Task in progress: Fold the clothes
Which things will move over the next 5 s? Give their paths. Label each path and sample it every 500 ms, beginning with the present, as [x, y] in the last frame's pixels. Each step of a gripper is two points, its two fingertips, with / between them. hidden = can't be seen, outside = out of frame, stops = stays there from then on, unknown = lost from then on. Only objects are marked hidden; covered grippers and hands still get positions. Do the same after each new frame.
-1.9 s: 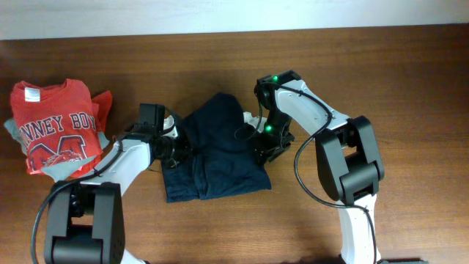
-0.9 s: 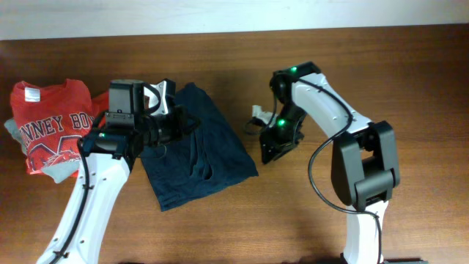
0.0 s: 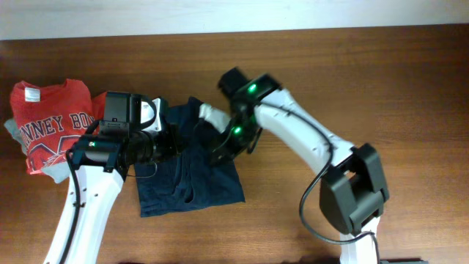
navy blue folded garment: [188, 161] [174, 166] [174, 167] [161, 173] [153, 179] [146, 188] [138, 193] stops
robot's left gripper: [187, 142]/[187, 142] [183, 146]/[183, 146] [166, 164]/[166, 164] [127, 164]/[127, 164] [126, 172]/[126, 172] [111, 187]/[111, 187] [98, 198]/[102, 196] [86, 199]/[96, 194] [91, 196]/[114, 185] [88, 197]/[116, 183] [92, 186]/[120, 171]
robot's right gripper: [211, 164]/[218, 159] [208, 184]/[219, 178] [214, 185]/[225, 179] [235, 177]/[247, 173] [237, 179]/[250, 175] [239, 180]/[251, 175] [239, 181]/[252, 176] [240, 181]/[252, 176] [240, 181]/[252, 176] [240, 184]/[252, 178] [238, 182]/[249, 176]

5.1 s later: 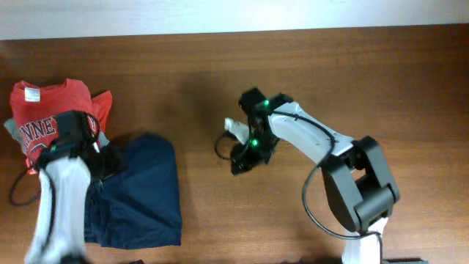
navy blue folded garment: [136, 194] [136, 194] [136, 194] [134, 195] [159, 186] [186, 174] [202, 165] [216, 157] [225, 160] [227, 159] [190, 128]
robot's left gripper: [89, 180]/[119, 164] [72, 174]/[108, 155] [73, 176]/[109, 157] [73, 176]/[109, 157] [73, 176]/[109, 157] [79, 175]/[116, 156] [140, 149]/[171, 146] [166, 148]/[190, 146] [186, 152]/[194, 151] [201, 147]/[201, 147] [174, 106]/[175, 107]
robot's right gripper: [232, 173]/[242, 167] [172, 188]/[179, 178] [172, 203]/[184, 190] [159, 197]/[176, 187] [176, 194]/[176, 194] [249, 155]/[259, 155] [267, 137]/[282, 131] [272, 137]/[288, 131] [272, 138]/[288, 131] [272, 139]/[288, 133] [275, 142]/[292, 135]

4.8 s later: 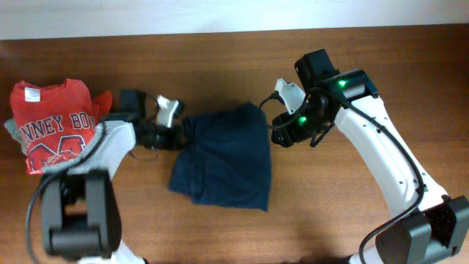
navy blue folded garment: [224, 157] [139, 84] [85, 96] [51, 108] [47, 116] stops
robot's left gripper: [194, 140]/[194, 140] [127, 75]/[128, 76] [56, 79]/[57, 78] [1, 110]/[2, 109] outside/[6, 117] outside/[37, 95] [128, 73]/[168, 82] [160, 103]/[196, 117] [144, 139]/[184, 154] [144, 166]/[182, 182] [144, 166]/[182, 182]
robot's right gripper: [273, 140]/[289, 134] [277, 143]/[293, 137] [278, 145]/[294, 138] [279, 147]/[295, 140] [279, 147]/[295, 140] [270, 147]/[300, 134] [259, 108]/[289, 93] [288, 101]/[321, 91] [308, 146]/[346, 133] [308, 185]/[343, 174] [309, 185]/[344, 174]

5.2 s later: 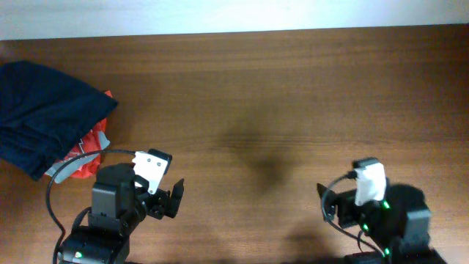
robot's left gripper: [144, 166]/[182, 182] [144, 167]/[182, 182] [144, 167]/[182, 182] [144, 167]/[182, 182] [144, 167]/[182, 182] [142, 174]/[181, 189] [134, 167]/[174, 172] [134, 167]/[174, 173] [132, 167]/[173, 172] [119, 169]/[160, 169] [119, 169]/[160, 169]
robot's right gripper: [317, 185]/[354, 175] [332, 167]/[375, 157] [321, 166]/[360, 155] [321, 166]/[360, 155] [322, 166]/[360, 155] [322, 166]/[360, 155] [322, 166]/[360, 155] [322, 166]/[360, 155] [322, 166]/[360, 155] [327, 164]/[367, 156] [328, 164]/[368, 156]

